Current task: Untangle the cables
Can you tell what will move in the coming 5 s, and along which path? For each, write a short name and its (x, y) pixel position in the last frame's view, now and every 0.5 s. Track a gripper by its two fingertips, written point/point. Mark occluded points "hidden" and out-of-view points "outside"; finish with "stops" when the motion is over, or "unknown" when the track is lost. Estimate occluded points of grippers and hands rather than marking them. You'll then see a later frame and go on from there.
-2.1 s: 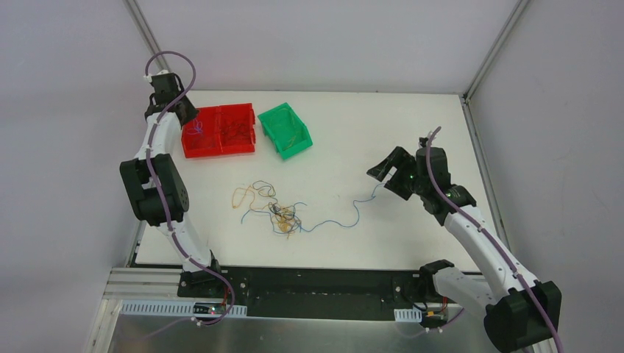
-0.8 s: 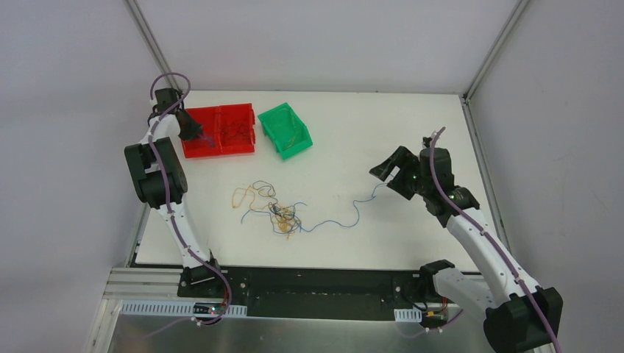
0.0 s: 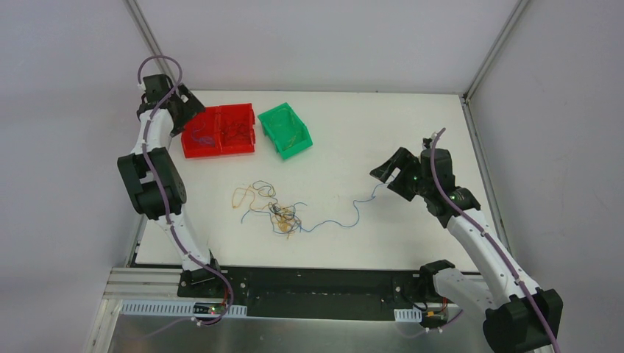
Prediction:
blue cable: (340, 215) (340, 215) (340, 215) (339, 212) (344, 202) (368, 188) (411, 170) (435, 144) (370, 123) (346, 111) (303, 150)
blue cable: (274, 216) (274, 216) (274, 216) (274, 216) (275, 216) (278, 216) (283, 216) (292, 216) (314, 216) stops
yellow cable: (268, 208) (268, 208) (268, 208) (268, 208) (269, 208) (273, 209) (280, 209) (290, 209) (313, 208) (310, 204) (310, 204)
black cable: (276, 205) (276, 205) (276, 205) (276, 205) (277, 206) (281, 207) (286, 207) (296, 208) (320, 206) (319, 201) (319, 201)
robot's left gripper: (184, 127)/(203, 110) (183, 119)/(203, 100) (234, 163)/(258, 151) (268, 188)/(291, 184) (273, 215)/(297, 213) (275, 219)/(290, 216) (285, 215)/(286, 215) (297, 214)/(297, 214) (316, 205)/(333, 205) (266, 181)/(290, 174) (208, 185)/(235, 171)
robot's right gripper: (372, 172)/(388, 184) (371, 176)/(388, 188) (363, 191)/(381, 202) (362, 197)/(362, 197) (372, 178)/(372, 178) (390, 155)/(390, 155) (427, 123)/(427, 123) (431, 114)/(431, 114) (408, 89)/(408, 89) (348, 84)/(348, 84) (280, 97)/(280, 97)

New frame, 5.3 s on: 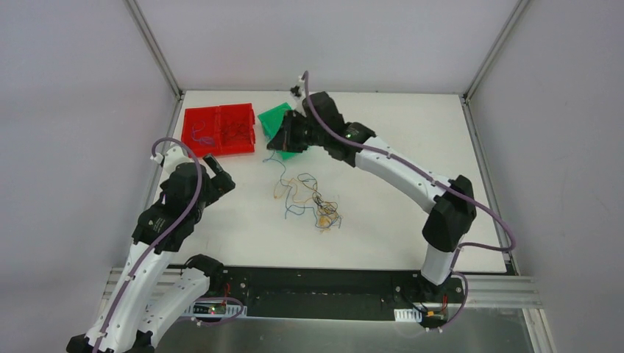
blue cable: (279, 172) (249, 201) (249, 201) (249, 201) (249, 201) (252, 197) (262, 187) (263, 185) (260, 180) (254, 173) (247, 171)
robot's left gripper: (200, 191)/(228, 175) (213, 195)/(241, 180) (217, 200)/(246, 187) (227, 216)/(253, 202) (243, 219)/(266, 205) (239, 210)/(256, 200) (257, 199)/(257, 198) (259, 193)/(259, 193) (249, 188)/(249, 187) (229, 165)/(230, 165) (220, 159)/(220, 158)
robot's right gripper: (268, 146)/(268, 146) (279, 187)/(301, 183) (317, 191)/(342, 193) (320, 206)/(342, 207) (320, 203)/(342, 205) (319, 201)/(341, 203) (319, 200)/(341, 202) (296, 192)/(307, 193) (290, 203)/(299, 203) (282, 190)/(295, 188) (266, 183)/(279, 176)

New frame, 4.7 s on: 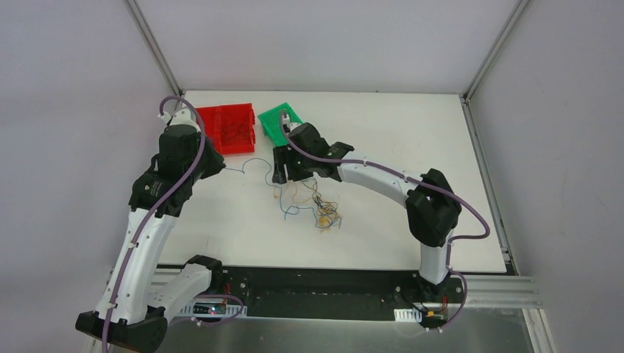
blue cable: (250, 170) (245, 173) (244, 173) (234, 169) (225, 165) (233, 183) (241, 191) (243, 192) stops
blue cable: (313, 216) (313, 216) (312, 216) (296, 212) (279, 208) (282, 210) stops
yellow cable: (310, 204) (310, 204) (310, 204) (302, 203) (294, 203) stops
black cable: (319, 201) (319, 201) (319, 201) (312, 201) (306, 202) stops
robot's left gripper: (221, 157)/(222, 157) (219, 159)/(220, 159) (220, 159)/(220, 159) (210, 165)/(211, 165) (203, 170)/(203, 170) (215, 174)/(215, 174) (231, 177)/(232, 176) (234, 200)/(253, 191) (219, 185)/(248, 182) (221, 196)/(246, 186) (242, 194)/(265, 184)
robot's right gripper: (274, 180)/(289, 177) (260, 188)/(272, 180) (254, 198)/(256, 196) (239, 182)/(239, 182) (206, 139)/(206, 139) (235, 156)/(242, 159) (254, 154)/(269, 160) (280, 160)/(296, 164) (285, 161)/(300, 165) (294, 152)/(308, 156) (300, 151)/(313, 155)

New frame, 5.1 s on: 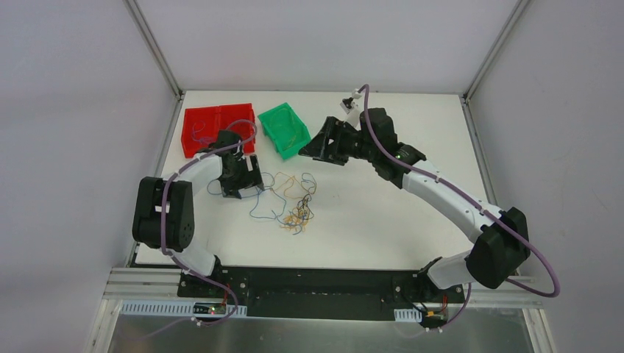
blue cable: (249, 193) (252, 195) (251, 194) (247, 192) (230, 179) (202, 153) (187, 124) (174, 112) (181, 118) (192, 123) (200, 128)
robot's left gripper: (242, 195)/(264, 188) (248, 194)/(252, 193) (242, 184)/(242, 184) (244, 184)/(244, 184) (215, 162)/(215, 162) (193, 133)/(193, 133) (171, 120)/(171, 119) (172, 111)/(173, 111) (182, 128)/(183, 128) (191, 131)/(191, 131) (206, 142)/(207, 142)
robot's right gripper: (300, 151)/(313, 156) (301, 152)/(313, 156) (295, 176)/(310, 178) (261, 193)/(273, 187) (278, 199)/(292, 193) (299, 179)/(314, 174) (313, 175)/(328, 172) (327, 174)/(341, 171) (329, 175)/(343, 172) (333, 171)/(347, 169) (338, 171)/(352, 169)

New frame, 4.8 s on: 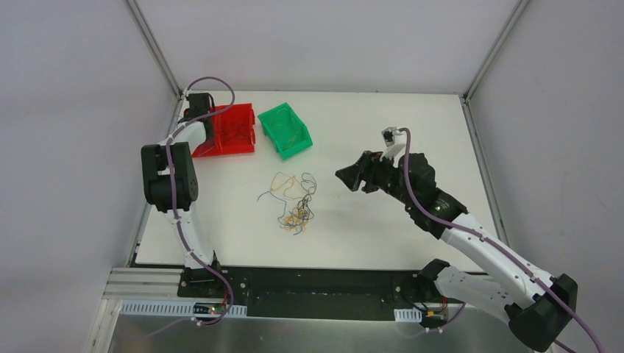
robot's left gripper: (200, 138)/(200, 138) (212, 139)/(213, 138) (209, 131)/(209, 131) (209, 136)/(213, 136) (203, 133)/(212, 131) (193, 123)/(211, 118) (179, 110)/(207, 104) (180, 91)/(207, 91) (164, 60)/(193, 68) (167, 60)/(193, 60) (231, 136)/(255, 132)

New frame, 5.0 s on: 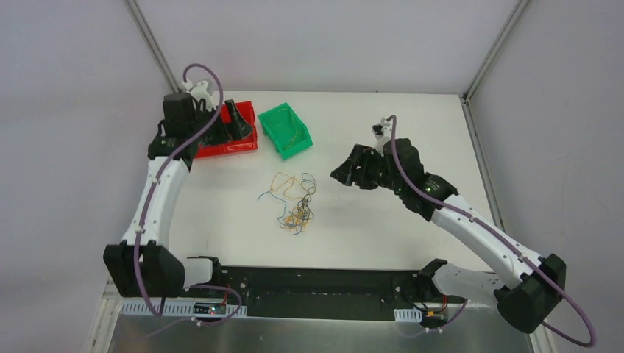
blue cable: (284, 212) (284, 212) (284, 212) (285, 212) (287, 210) (292, 211) (297, 213) stops
yellow cable: (293, 203) (293, 203) (293, 203) (298, 202) (306, 196) (311, 191) (313, 192) (312, 194) (307, 191) (299, 188) (297, 190)
black cable: (304, 202) (304, 202) (304, 202) (308, 204) (313, 204) (316, 204) (318, 207) (318, 209) (323, 207) (331, 204) (353, 204)
robot's left gripper: (228, 132)/(252, 127) (263, 180)/(285, 179) (287, 181)/(293, 181) (296, 172)/(297, 172) (308, 162)/(309, 162) (310, 157)/(311, 158) (311, 155)/(311, 155) (310, 158)/(310, 158) (308, 157)/(308, 157) (269, 150)/(269, 150) (233, 156)/(233, 156)
robot's right gripper: (332, 173)/(347, 175) (324, 185)/(339, 188) (326, 188)/(342, 191) (329, 193)/(345, 196) (340, 190)/(355, 193) (337, 192)/(352, 194) (322, 194)/(334, 188) (328, 198)/(337, 189) (315, 201)/(319, 197) (346, 189)/(346, 189) (390, 193)/(390, 193)

